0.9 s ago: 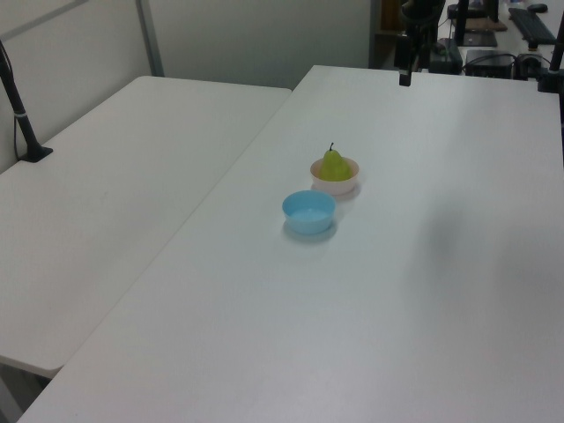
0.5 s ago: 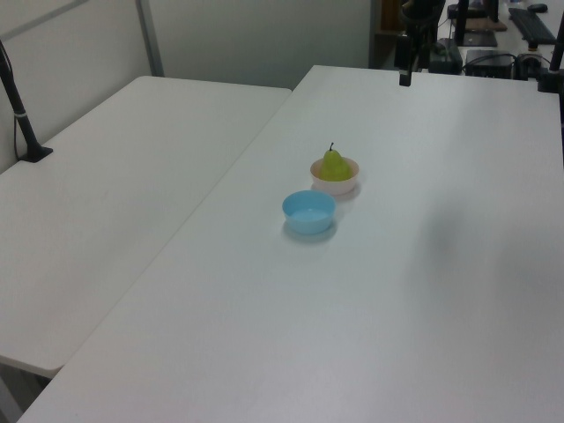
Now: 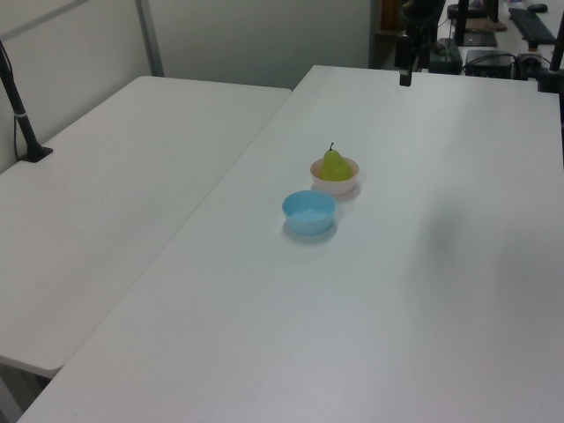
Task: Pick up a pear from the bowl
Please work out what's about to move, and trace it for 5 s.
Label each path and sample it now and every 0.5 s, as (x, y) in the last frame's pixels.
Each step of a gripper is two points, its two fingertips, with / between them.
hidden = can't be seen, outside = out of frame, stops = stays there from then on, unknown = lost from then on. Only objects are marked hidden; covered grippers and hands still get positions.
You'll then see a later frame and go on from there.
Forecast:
green pear: (335, 168) (335, 168) (335, 168) (335, 168) (335, 168) (335, 168) (334, 168) (331, 163) (332, 144) (341, 114) (349, 102)
gripper: (423, 68)/(406, 85) (411, 67)/(396, 84) (380, 86)/(368, 103) (355, 118)/(343, 136) (346, 141)/(335, 159) (339, 157)/(330, 176) (337, 166)/(331, 181) (336, 165)/(330, 180) (334, 140)/(327, 154) (343, 109)/(334, 122) (360, 95)/(351, 108)

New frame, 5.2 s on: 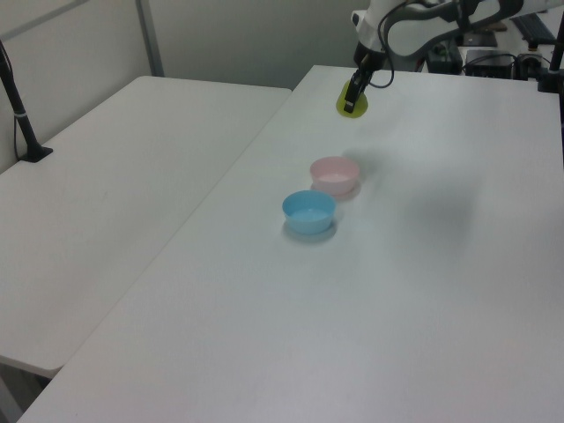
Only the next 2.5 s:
green pear: (352, 100) (347, 124) (348, 134) stops
gripper: (357, 99)/(349, 111) (351, 122)/(343, 134) (353, 131)/(345, 144) (352, 119)/(341, 137) (356, 93)/(343, 110) (381, 85)/(371, 103)

